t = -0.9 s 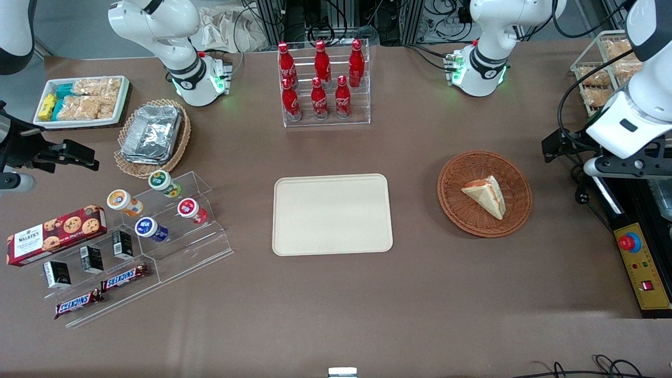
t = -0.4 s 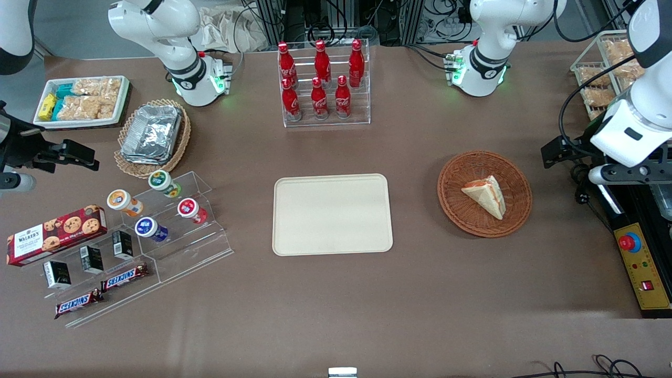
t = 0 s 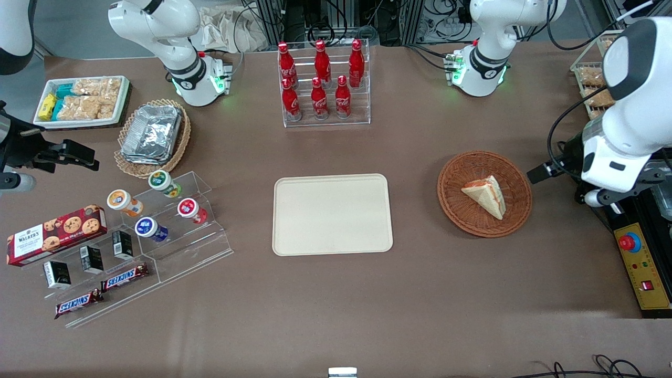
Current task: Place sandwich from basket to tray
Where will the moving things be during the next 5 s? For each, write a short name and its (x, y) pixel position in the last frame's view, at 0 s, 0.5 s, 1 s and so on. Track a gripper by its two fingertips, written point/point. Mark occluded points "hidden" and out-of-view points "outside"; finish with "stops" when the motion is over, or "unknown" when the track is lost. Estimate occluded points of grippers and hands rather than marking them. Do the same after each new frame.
triangular sandwich: (485, 195) (485, 195) (485, 195) (485, 195) (485, 195) (495, 190) (505, 184) (461, 186) (409, 199) (385, 211) (379, 216)
gripper: (532, 181)/(566, 166) (508, 193)/(529, 171) (492, 192)/(511, 171) (481, 196)/(498, 178) (483, 197)/(492, 188) (504, 185)/(510, 181) (519, 176)/(527, 173) (454, 168)/(463, 167) (400, 188)/(407, 187) (379, 201)/(385, 201) (374, 207)/(380, 207)

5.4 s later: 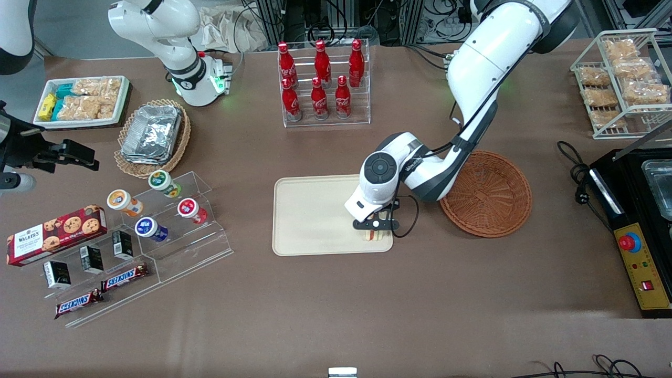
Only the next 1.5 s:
gripper: (371, 212)/(378, 212) (375, 217)/(404, 215) (443, 203)/(480, 192) (526, 159)/(568, 153)

